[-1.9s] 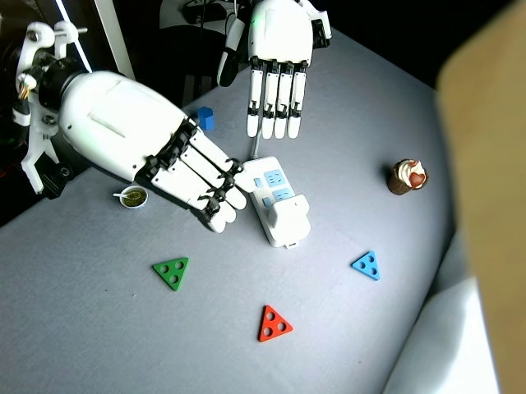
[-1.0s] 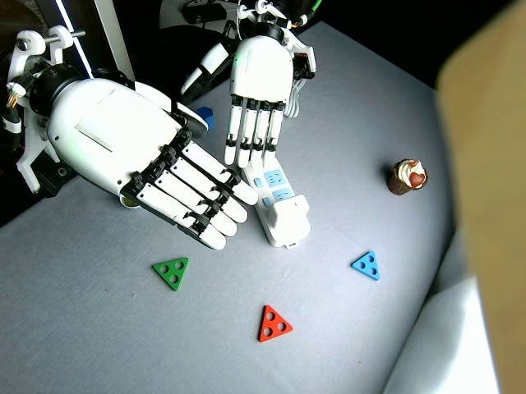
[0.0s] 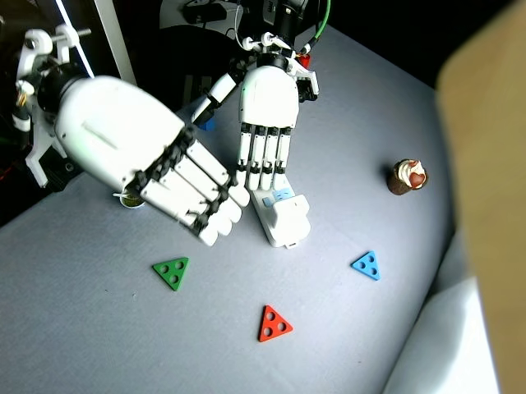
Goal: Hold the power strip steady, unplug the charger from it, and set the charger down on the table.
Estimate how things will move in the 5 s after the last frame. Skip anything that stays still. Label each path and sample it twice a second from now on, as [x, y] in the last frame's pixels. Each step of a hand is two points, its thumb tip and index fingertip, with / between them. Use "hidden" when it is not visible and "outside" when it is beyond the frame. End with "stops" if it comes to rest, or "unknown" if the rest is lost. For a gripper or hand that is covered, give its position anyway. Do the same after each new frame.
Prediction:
white charger: [289, 214] [289, 214] [289, 214] hidden hidden [289, 214] [287, 215] [284, 217] [281, 218] [279, 219] hidden
left robot hand: [181, 156]/[247, 203] [202, 183]/[260, 224] [238, 191]/[288, 221] [266, 195]/[321, 226] [271, 197]/[325, 227] [266, 200]/[313, 229] [263, 203]/[306, 229] [260, 206]/[299, 229] [258, 208]/[293, 228] [257, 209]/[290, 229] [255, 207]/[296, 229]

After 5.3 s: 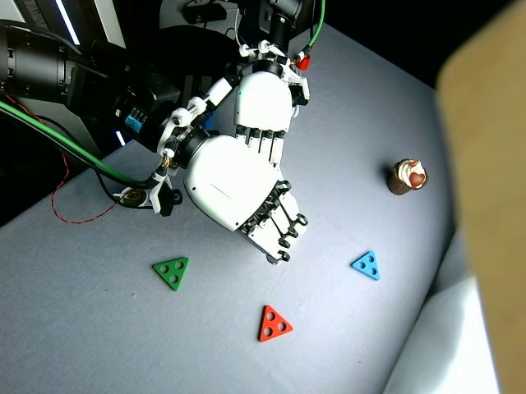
white charger: hidden hidden hidden [278, 221] [276, 223] [260, 218] [226, 216] [187, 220] [193, 237] [220, 257] [220, 257]
left robot hand: [254, 205]/[301, 229] [261, 206]/[309, 229] [259, 212]/[298, 232] [258, 212]/[292, 228] [256, 213]/[297, 229] [238, 212]/[280, 223] [204, 215]/[247, 220] [165, 224]/[211, 222] [172, 219]/[228, 224] [191, 199]/[263, 215] [150, 160]/[235, 169]

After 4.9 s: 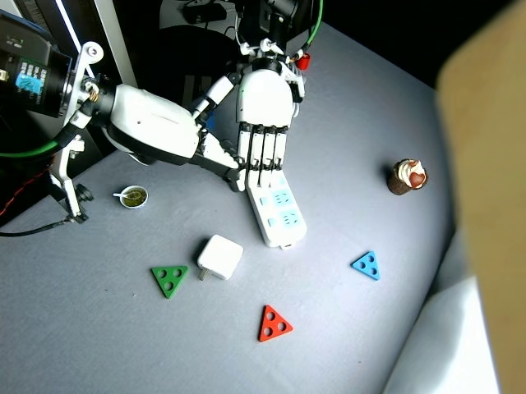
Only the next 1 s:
left robot hand: [151, 163]/[242, 174] [140, 155]/[214, 158] [132, 156]/[204, 150]
right robot hand: [192, 122]/[240, 185] [198, 112]/[252, 176] [198, 101]/[257, 168]

